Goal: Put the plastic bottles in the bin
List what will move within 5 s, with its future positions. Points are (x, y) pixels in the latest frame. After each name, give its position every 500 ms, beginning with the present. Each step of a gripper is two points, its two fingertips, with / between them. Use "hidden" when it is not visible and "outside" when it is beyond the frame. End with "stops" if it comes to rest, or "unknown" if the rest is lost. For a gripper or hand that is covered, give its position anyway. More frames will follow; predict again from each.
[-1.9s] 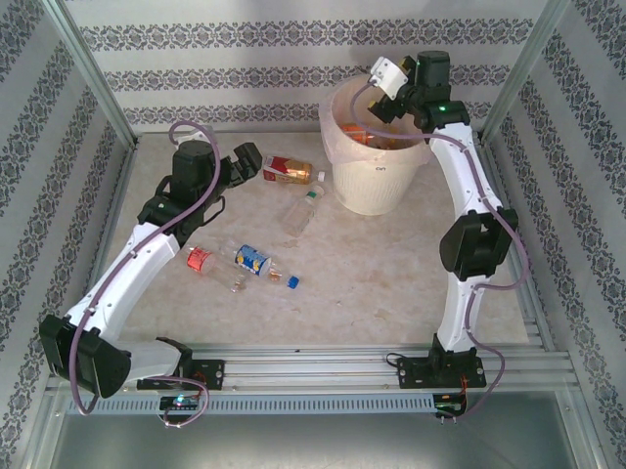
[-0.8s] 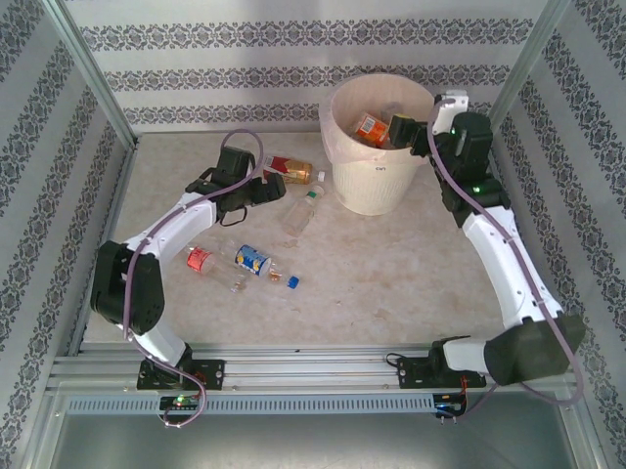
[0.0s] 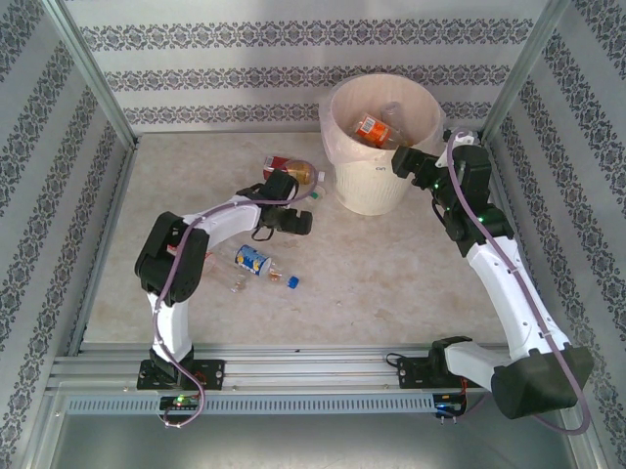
clear bottle with green band: (302, 210) (302, 210) (295, 206) (290, 178) (297, 158) (308, 150) (323, 145) (342, 143) (372, 126) (385, 102) (372, 144)
robot's left gripper: (273, 220)/(304, 226) (283, 220)/(304, 228) (279, 221)/(296, 227) (272, 200)/(290, 205) (282, 184)/(301, 189) (292, 174)/(309, 181) (301, 174)/(318, 183) (295, 169)/(326, 184) (236, 163)/(275, 159) (214, 181)/(250, 167) (212, 183)/(247, 169)
robot's right gripper: (402, 150)/(436, 160) (405, 152)/(440, 162) (383, 155)/(417, 158) (356, 153)/(389, 151) (324, 145)/(349, 151) (303, 146)/(322, 156) (300, 151)/(313, 157) (320, 146)/(332, 151) (362, 124)/(377, 128) (373, 93)/(389, 100) (377, 103)/(406, 115)

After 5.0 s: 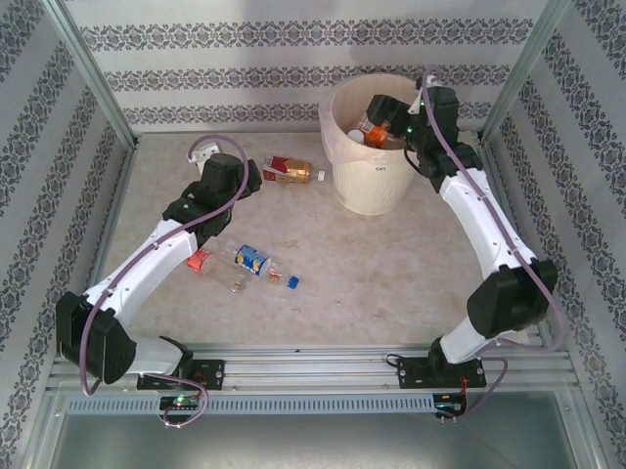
red and gold label bottle: (291, 171) (291, 171) (291, 171) (291, 171) (292, 170) (294, 172) (283, 184) (274, 203) (278, 204) (297, 206) (310, 205)
robot's left gripper: (212, 183)/(247, 169) (221, 182)/(255, 168) (233, 185)/(261, 165) (253, 182)/(271, 155) (263, 184)/(275, 156) (268, 181)/(279, 158) (259, 185)/(272, 168) (254, 194)/(270, 181) (257, 185)/(274, 177) (286, 184)/(302, 180) (298, 183)/(312, 180)
robot's right gripper: (376, 103)/(405, 115) (388, 107)/(421, 118) (375, 139)/(410, 135) (381, 154)/(417, 151) (387, 156)/(425, 153) (387, 158)/(424, 155) (383, 160)/(420, 157) (363, 183)/(397, 178) (345, 188)/(376, 184) (303, 210)/(329, 203) (291, 206)/(317, 199)

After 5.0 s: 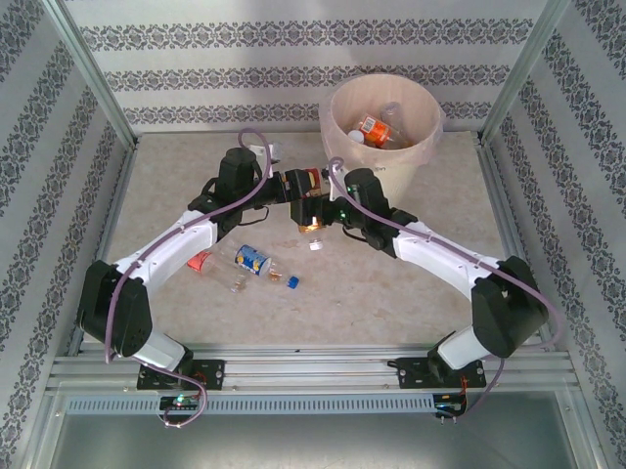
red and gold label bottle: (310, 205) (313, 204) (317, 204) (338, 163) (357, 138) (374, 137) (390, 135) (399, 134) (402, 134) stops
robot's left gripper: (298, 183)/(312, 180) (300, 182)/(314, 180) (293, 178)/(317, 172) (249, 173)/(277, 162) (232, 180)/(262, 165) (226, 195)/(257, 179) (224, 200)/(255, 184) (225, 206)/(255, 188) (202, 219)/(230, 196) (168, 232)/(192, 203) (160, 249)/(182, 219)
robot's right gripper: (291, 206)/(317, 199) (293, 206)/(310, 202) (300, 205)/(317, 201) (322, 170)/(341, 164) (346, 111)/(367, 105) (376, 81)/(399, 79) (367, 106)/(399, 102) (365, 108)/(401, 102) (333, 130)/(369, 116) (261, 219)/(284, 194) (246, 251)/(267, 232)

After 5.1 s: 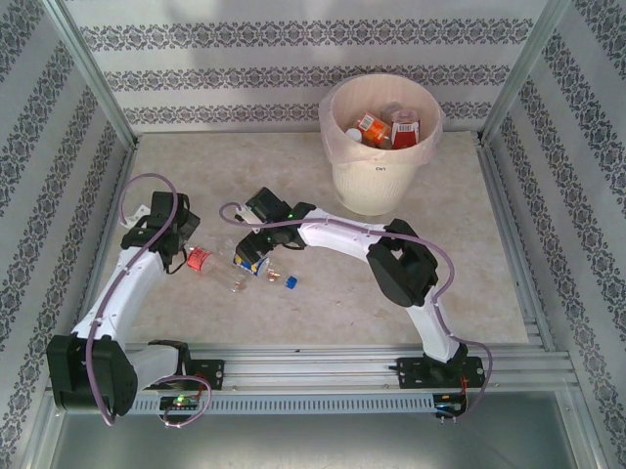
blue-label bottle with blue cap: (256, 263) (258, 260) (288, 245) (341, 130) (370, 73) (366, 125) stops
cola bottle with red cap: (210, 266) (209, 266) (208, 267) (229, 250) (234, 247) (236, 239) (237, 234) (238, 229) (256, 207) (290, 170) (303, 163)
robot's left gripper: (162, 251)/(184, 221) (173, 266)/(194, 237) (195, 270)/(215, 243) (223, 257)/(246, 234) (222, 254)/(248, 234) (211, 243)/(238, 223) (206, 239)/(231, 222) (215, 230)/(230, 219) (244, 172)/(261, 166) (286, 135)/(301, 133) (299, 135)/(313, 133)
robot's right gripper: (245, 252)/(266, 232) (238, 264)/(257, 244) (272, 251)/(285, 240) (322, 132)/(341, 127) (357, 67)/(377, 66) (353, 92)/(384, 94) (360, 92)/(398, 95) (361, 107)/(399, 106) (324, 158)/(354, 148) (291, 188)/(312, 176) (288, 182)/(300, 177)

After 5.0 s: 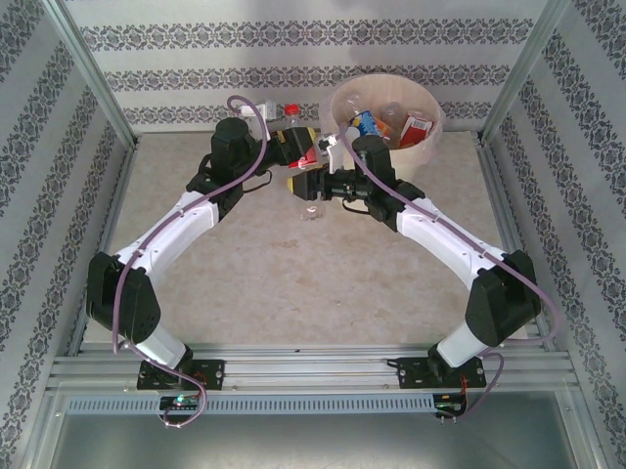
cola bottle with red cap: (303, 163) (326, 151) (366, 108) (386, 87) (391, 100) (389, 116) stops
robot's left gripper: (299, 135)/(313, 133) (294, 133)/(317, 132) (242, 139)/(273, 136) (212, 160)/(247, 150) (203, 170)/(237, 156) (203, 171)/(236, 156) (202, 174)/(235, 158) (198, 182)/(230, 164) (151, 203)/(184, 180) (125, 240)/(158, 220) (166, 233)/(199, 225)
robot's right gripper: (288, 182)/(300, 177) (310, 169)/(321, 166) (349, 128)/(362, 125) (377, 90)/(393, 89) (381, 114)/(403, 111) (385, 111)/(408, 110) (388, 114)/(404, 113) (390, 113)/(410, 112) (413, 131)/(450, 134) (447, 184)/(485, 199) (445, 208)/(480, 224)

